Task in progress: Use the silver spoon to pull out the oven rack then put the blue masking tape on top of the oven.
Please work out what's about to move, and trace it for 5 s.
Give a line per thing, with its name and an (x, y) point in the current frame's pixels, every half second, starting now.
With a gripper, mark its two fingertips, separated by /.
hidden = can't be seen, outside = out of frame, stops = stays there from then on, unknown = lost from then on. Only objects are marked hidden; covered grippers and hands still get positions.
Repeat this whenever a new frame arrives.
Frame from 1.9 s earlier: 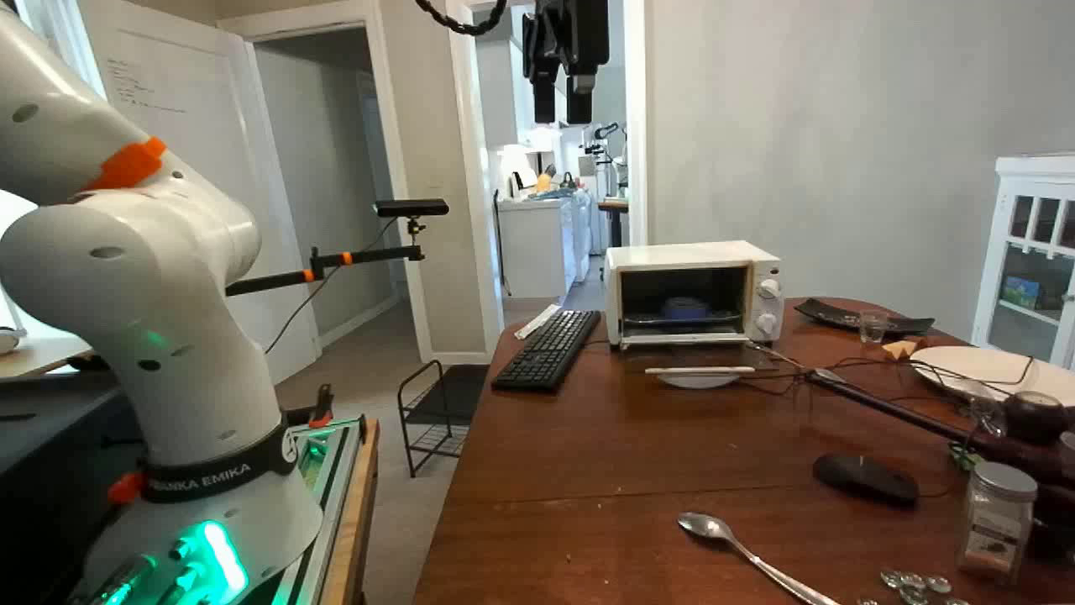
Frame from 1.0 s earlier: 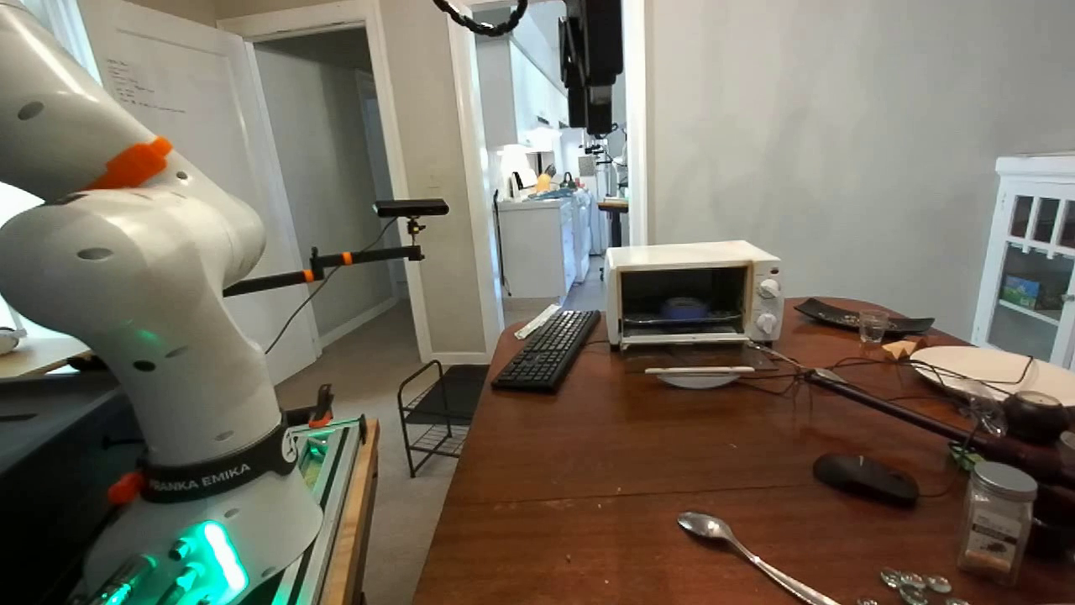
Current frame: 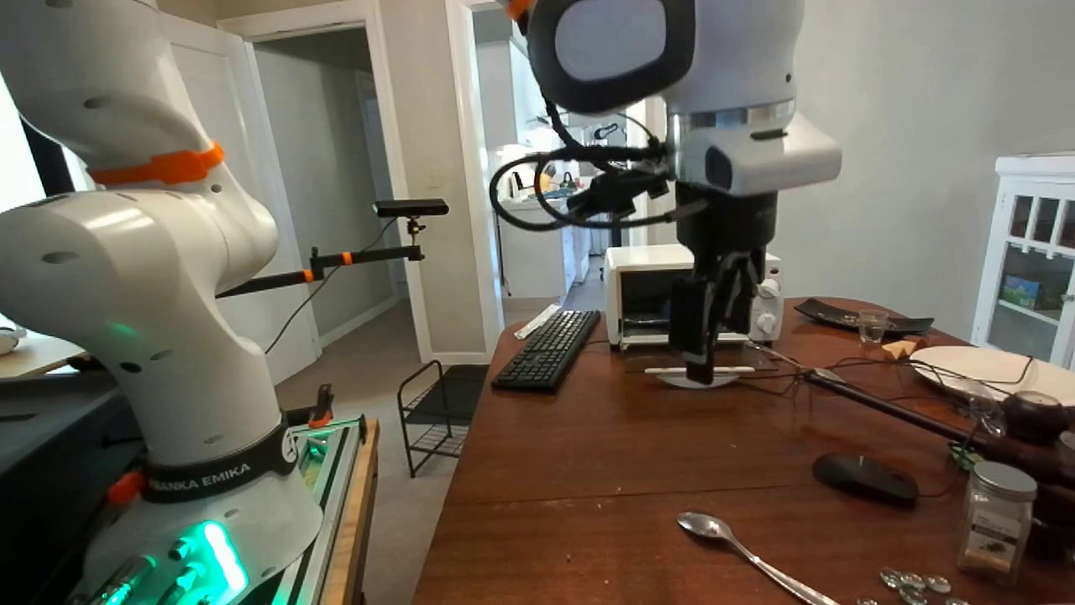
silver spoon: (752, 558) (752, 558) (752, 558) (752, 558) (752, 558) (752, 558) (751, 558) (755, 555) (758, 548) (718, 511) (634, 444)
gripper: (703, 380)/(736, 335) (697, 412)/(740, 367) (666, 485)/(706, 433) (649, 547)/(692, 491) (687, 575)/(732, 524) (723, 580)/(764, 536) (723, 573)/(761, 535) (732, 557)/(753, 536) (744, 547)/(748, 543) (683, 496)/(686, 492) (602, 440)/(603, 436)

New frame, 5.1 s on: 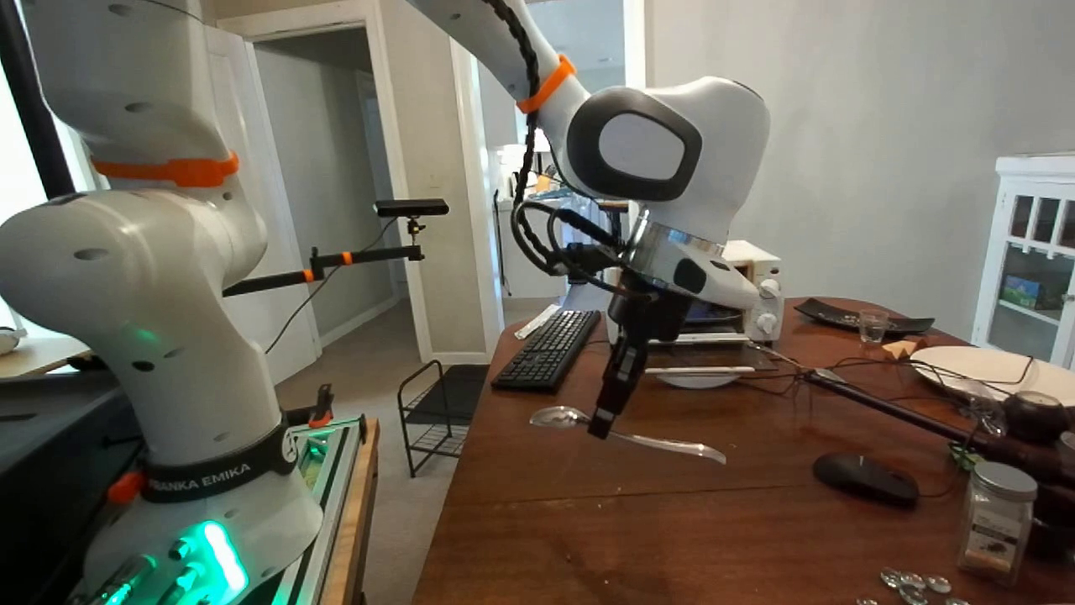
silver spoon: (623, 435) (614, 431) (632, 409) (668, 382) (705, 358) (714, 352) (718, 342) (736, 343) (746, 347) (744, 332) (742, 316)
gripper: (597, 436)/(598, 432) (590, 434)/(588, 431) (600, 431)/(597, 428) (695, 351)/(689, 350) (718, 356)/(712, 356) (725, 356)/(719, 355) (718, 344)/(712, 343) (731, 343)/(726, 342) (738, 351)/(734, 351) (735, 333)/(731, 333) (733, 310)/(729, 311)

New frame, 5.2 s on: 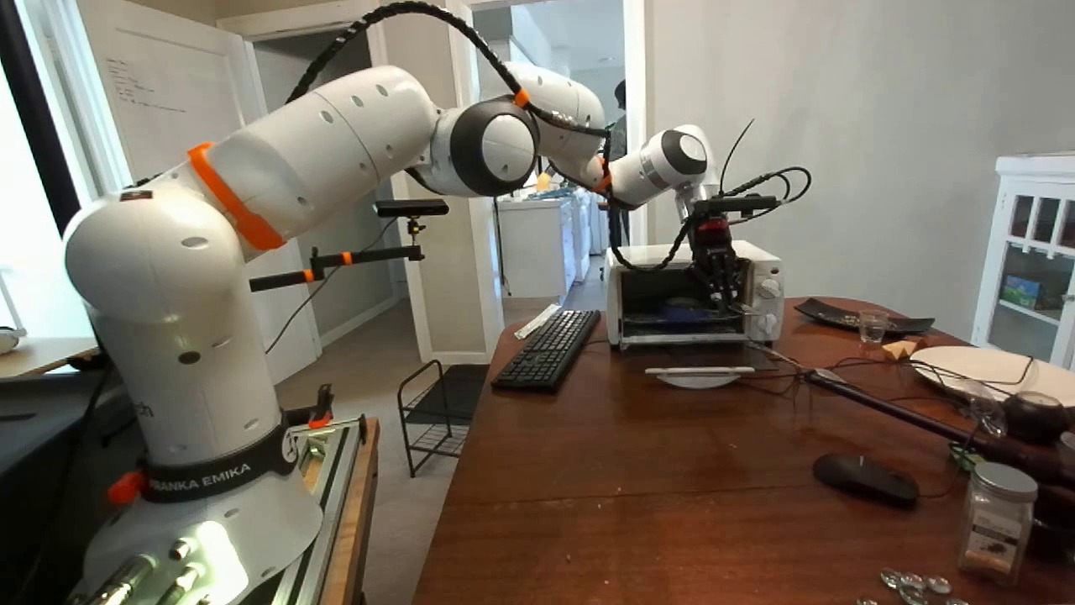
silver spoon: (741, 309) (737, 294) (733, 294) (729, 297) (731, 297) (731, 296) (741, 297) (716, 310) (693, 318) (692, 351) (693, 389)
gripper: (733, 311)/(729, 311) (730, 298)/(726, 299) (725, 295)/(721, 296) (724, 300)/(720, 302) (727, 297)/(724, 299) (728, 297)/(725, 298) (737, 299)/(733, 301) (713, 310)/(710, 311) (698, 314)/(694, 315) (679, 328)/(674, 328) (663, 341)/(658, 341)

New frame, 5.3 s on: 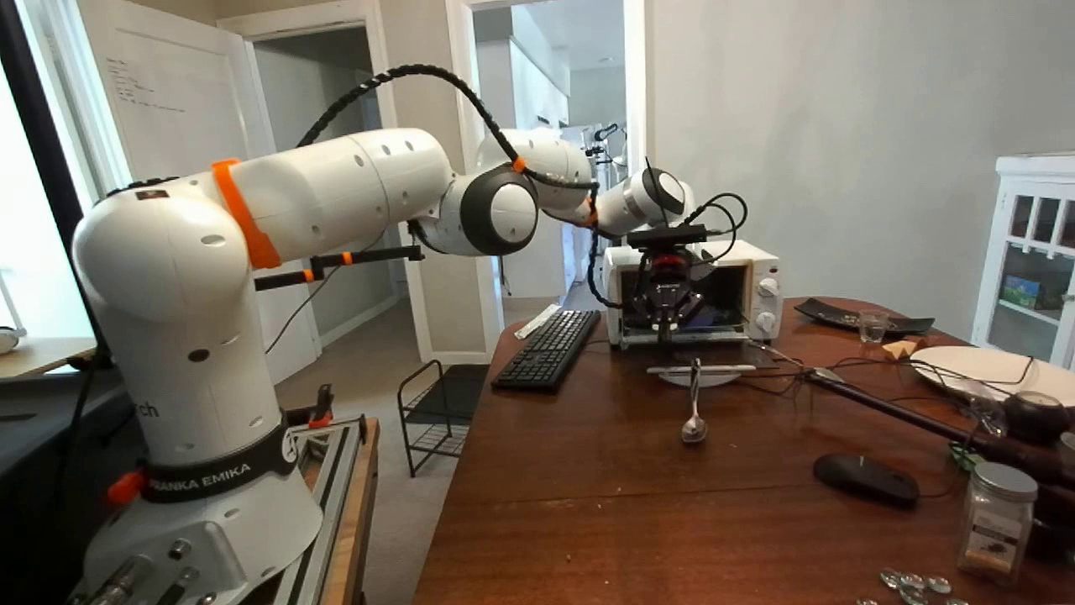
gripper: (668, 343)/(663, 344) (690, 343)/(676, 344) (702, 339)/(669, 342) (699, 336)/(673, 339) (684, 318)/(683, 318) (663, 322)/(663, 322) (673, 314)/(672, 314) (679, 313)/(665, 318) (695, 307)/(678, 310) (703, 305)/(688, 307) (706, 301)/(699, 298)

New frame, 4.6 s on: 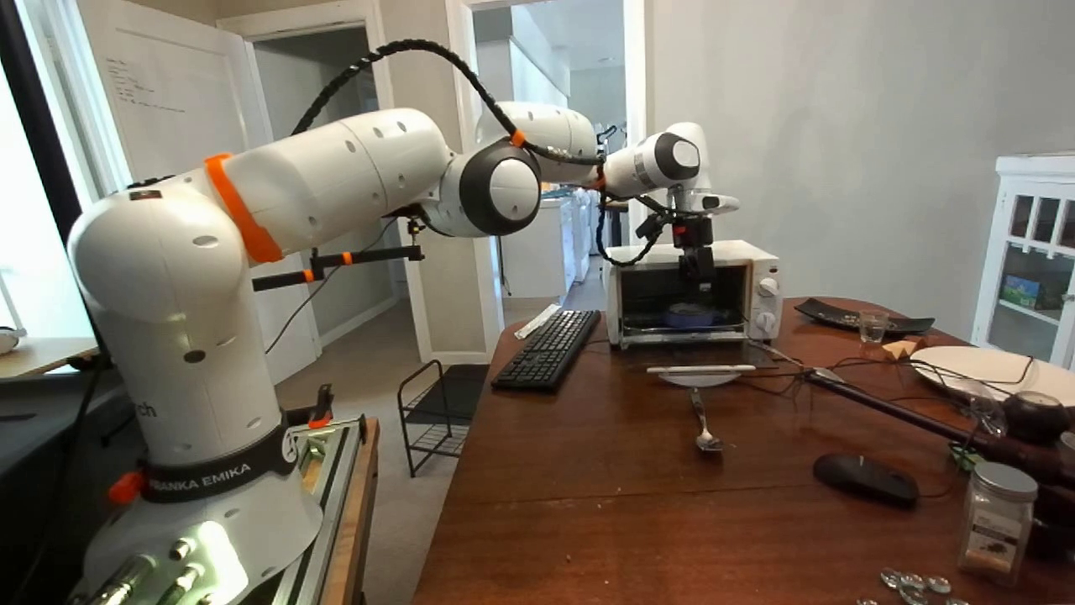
gripper: (706, 303)/(694, 303) (707, 303)/(701, 299) (736, 328)/(716, 320) (736, 329)/(715, 320) (742, 327)/(725, 318) (750, 320)/(736, 308) stops

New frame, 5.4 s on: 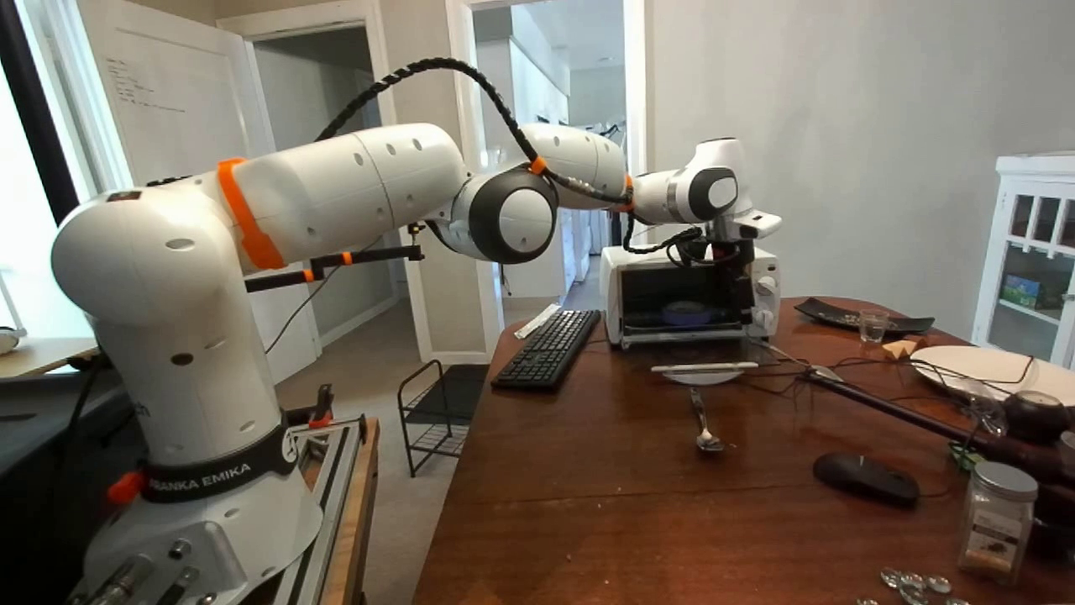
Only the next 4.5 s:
gripper: (748, 323)/(738, 307) (759, 331)/(739, 319) (769, 319)/(745, 305) (741, 323)/(716, 305) (732, 339)/(707, 314) (736, 333)/(710, 306) (730, 329)/(704, 302) (714, 341)/(694, 315) stops

